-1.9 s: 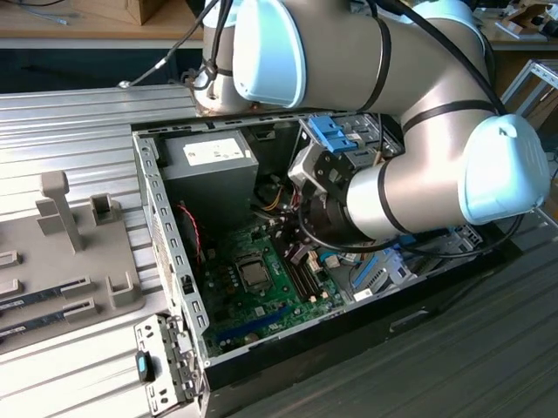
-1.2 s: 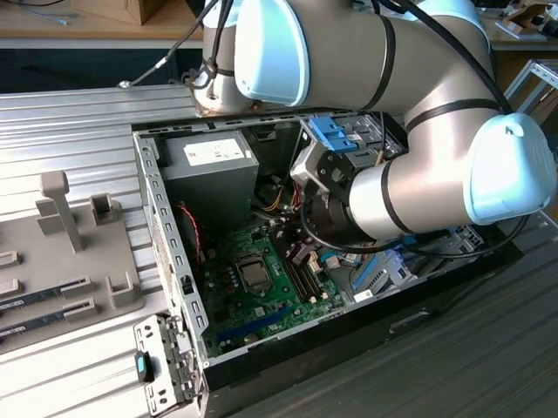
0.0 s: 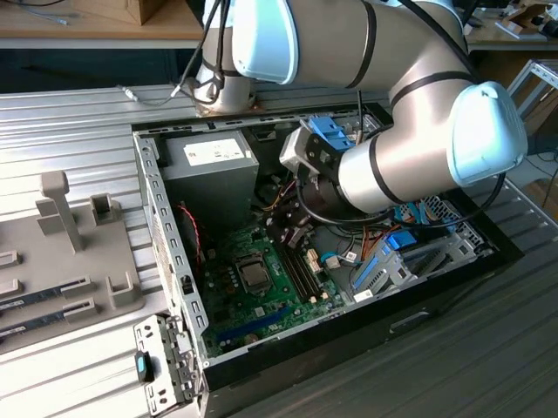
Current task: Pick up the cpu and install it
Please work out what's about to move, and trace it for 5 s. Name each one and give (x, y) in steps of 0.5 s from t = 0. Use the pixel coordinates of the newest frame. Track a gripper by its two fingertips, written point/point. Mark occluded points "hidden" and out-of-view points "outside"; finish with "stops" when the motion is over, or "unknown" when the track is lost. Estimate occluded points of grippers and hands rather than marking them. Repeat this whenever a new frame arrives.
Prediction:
gripper: (262, 221)/(262, 221) (261, 222)/(261, 222) (265, 232)/(264, 232) (266, 239)/(266, 239) (268, 243)/(268, 243) (275, 242)/(275, 243) (283, 242)/(283, 242) (290, 241)/(290, 242) (290, 242)/(290, 242) (283, 239)/(283, 239) (272, 241)/(272, 242)

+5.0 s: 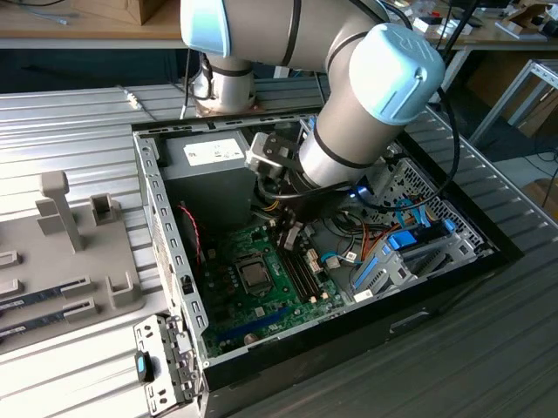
gripper: (272, 241)/(272, 242) (266, 242)/(266, 242) (266, 245)/(266, 245) (268, 250)/(267, 250) (269, 256)/(269, 256) (270, 262)/(270, 262) (270, 266)/(270, 266) (270, 272)/(270, 272) (271, 275)/(271, 275) (273, 279)/(272, 279) (273, 281)/(273, 281)

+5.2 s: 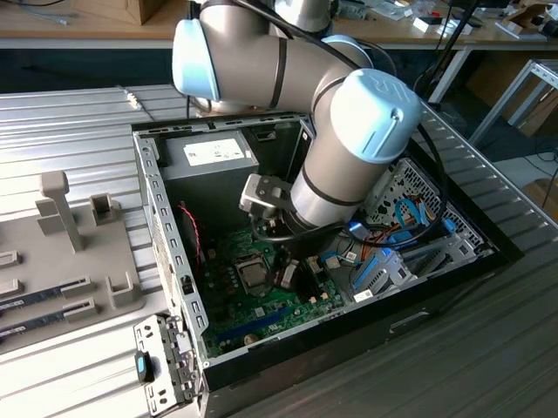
gripper: (274, 281)/(274, 281) (278, 281)/(277, 281) (278, 278)/(278, 279) (274, 272)/(274, 273) (275, 274)/(275, 274) (274, 274)/(274, 274) (275, 273)/(275, 273) (275, 272)/(274, 273) (275, 270)/(275, 271) (277, 265)/(277, 265) (278, 264)/(278, 264)

